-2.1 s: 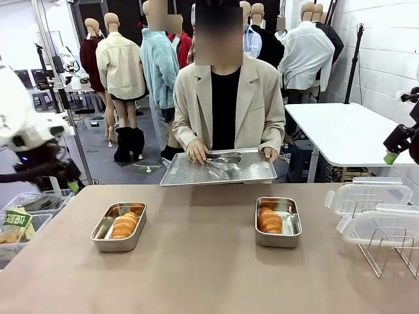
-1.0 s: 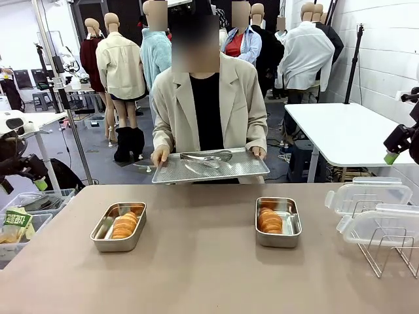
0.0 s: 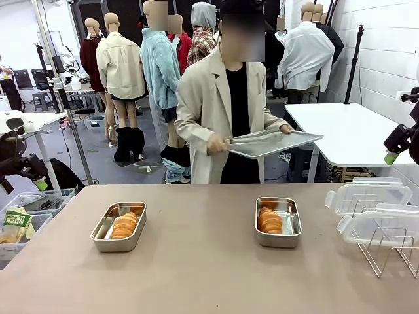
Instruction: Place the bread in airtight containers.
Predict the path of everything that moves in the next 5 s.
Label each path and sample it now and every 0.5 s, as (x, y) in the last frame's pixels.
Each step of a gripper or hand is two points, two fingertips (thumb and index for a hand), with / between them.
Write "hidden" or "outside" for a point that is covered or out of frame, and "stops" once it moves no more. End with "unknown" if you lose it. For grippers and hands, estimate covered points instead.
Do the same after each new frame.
perforated metal tray: (270, 143) (295, 135) (321, 128) (344, 129) (347, 132) (351, 134) stops
metal tongs: (257, 137) (284, 130) (312, 125) (334, 126) (340, 130) (344, 132) stops
hand on the left: (228, 142)/(227, 150) (276, 139)/(277, 145) (321, 136)/(324, 141) (349, 137)/(352, 143) (355, 138)/(356, 143) (361, 139)/(360, 145) (349, 143)/(348, 149) (323, 146)/(320, 152) (271, 163)/(267, 168) (228, 175)/(224, 178) (207, 181)/(204, 183)
hand on the right: (287, 132)/(293, 132) (293, 125)/(294, 126) (302, 118)/(299, 122) (320, 118)/(317, 121) (325, 118)/(323, 122) (329, 119)/(327, 123) (326, 121)/(324, 125) (319, 122)/(316, 127) (306, 131)/(307, 135) (294, 147)/(298, 150) (288, 163)/(291, 164)
robot's right gripper: outside/(389, 162) outside/(389, 162) outside/(403, 173) (418, 176)/outside (411, 184)/outside stops

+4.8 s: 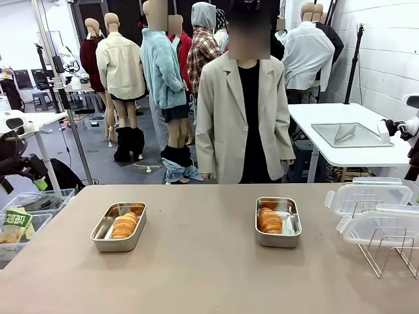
hand on the left: (210, 178)/(207, 181) (202, 184)/(199, 188) outside outside outside outside outside outside outside outside outside
robot's right gripper: (411, 182)/outside (411, 182)/outside (411, 182)/outside (411, 182)/outside (411, 182)/outside (411, 182)/outside (402, 195)/(415, 219) (388, 200)/(398, 223) (383, 207)/(393, 228) (383, 212)/(389, 224) (384, 214)/(385, 217)

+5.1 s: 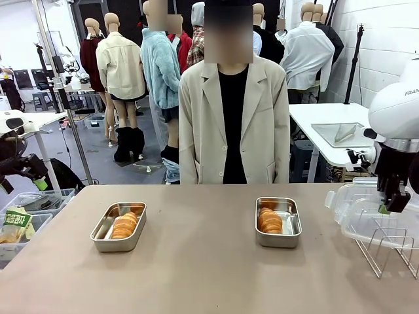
clear plastic lid: (383, 221) (378, 209) (365, 175) (312, 136) (277, 118) (275, 127) (274, 135) (269, 140) (262, 142) (255, 144) (255, 144)
hand on the right: outside outside (275, 147)/(272, 152) (281, 151)/(276, 159) (282, 144)/(276, 153) (280, 143)/(275, 151) (278, 141)/(275, 149) (273, 141)/(270, 148) (267, 143)/(264, 149) (259, 144)/(257, 150) (257, 144)/(255, 150)
robot's right gripper: (383, 213)/(384, 216) (384, 203)/(385, 205) (371, 168)/(373, 172) (314, 123)/(314, 126) (278, 111)/(277, 114) (275, 120)/(274, 122) (283, 119)/(281, 128) (355, 122)/(363, 138) (377, 143)/(391, 156) stops

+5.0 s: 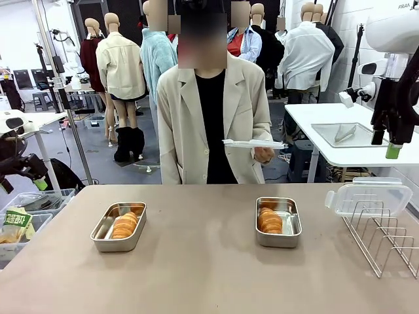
clear plastic lid: (255, 144) (246, 148) (243, 159) (240, 158) (236, 160) (228, 165) (167, 182) (127, 207) (118, 220) (125, 216) (128, 215)
stainless steel container: (118, 227) (118, 227) (118, 227) (118, 227) (118, 227) (118, 227) (118, 227) (118, 227) (118, 227) (125, 223) (128, 221)
croissant: (124, 226) (124, 226) (124, 226) (124, 226) (124, 226) (124, 226) (124, 226) (124, 226) (124, 226) (131, 222) (133, 220)
hand on the left: outside outside (220, 151)/(227, 148) (225, 147)/(229, 149) (223, 153)/(220, 160) (213, 160)/(207, 167) (152, 175)/(142, 181) (112, 200)/(99, 205) (103, 214)/(90, 218) (111, 213)/(92, 221) (113, 215)/(101, 228)
hand on the right: (257, 144)/(255, 150) (259, 146)/(249, 154) (255, 149)/(249, 156) (258, 150)/(252, 159) (256, 157)/(254, 166) (249, 161)/(251, 169) (189, 176)/(193, 185) (150, 199)/(157, 208) (140, 212)/(149, 220) (144, 207)/(153, 225) (137, 215)/(141, 226)

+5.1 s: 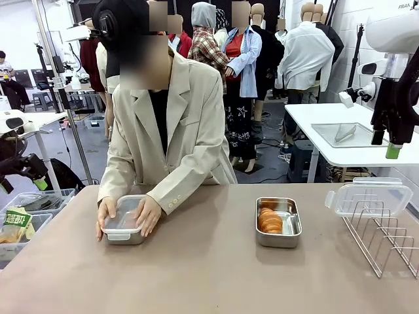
hand on the left: (113, 216)/(103, 230) (115, 218)/(95, 232) (123, 215)/(106, 228) (131, 212)/(116, 223) (137, 209)/(125, 219) outside outside outside outside outside outside
hand on the right: (135, 217)/(138, 226) (127, 215)/(137, 222) (138, 204)/(144, 207) (150, 192)/(152, 193) (159, 183)/(158, 181) outside outside outside outside outside outside
robot's right gripper: (377, 145)/(391, 159) (377, 145)/(391, 159) (377, 145)/(391, 159) (377, 145)/(391, 159) (377, 145)/(391, 159) (377, 145)/(391, 159) (376, 147)/(389, 161) (364, 170)/(372, 187) (358, 177)/(362, 195) (361, 178)/(365, 195) (362, 181)/(366, 197)

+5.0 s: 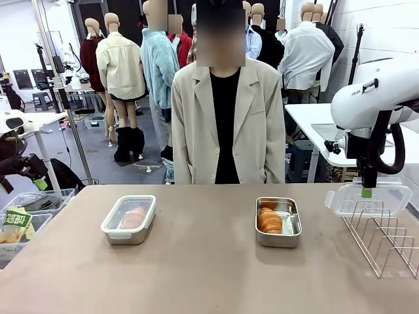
clear plastic lid: (370, 198) (371, 196) (371, 194) (375, 171) (352, 134) (290, 126) (287, 129) (284, 131) (276, 138) (263, 151) (244, 150)
hand on the left: outside outside outside outside outside outside outside outside outside (211, 152)/(211, 156) (219, 142)/(224, 155)
hand on the right: outside outside outside outside outside (254, 152)/(251, 161) (262, 145)/(260, 154) (271, 137)/(268, 147) (272, 137)/(267, 148) (266, 146)/(260, 156) (257, 147)/(257, 154)
robot's right gripper: (362, 181)/(366, 197) (362, 186)/(364, 193) (363, 184)/(364, 187) (369, 159)/(371, 163) (349, 123)/(351, 127) (290, 115)/(291, 119) (284, 117)/(285, 121) (286, 117)/(288, 125) (328, 110)/(340, 126) (373, 139)/(398, 150) (370, 144)/(395, 155)

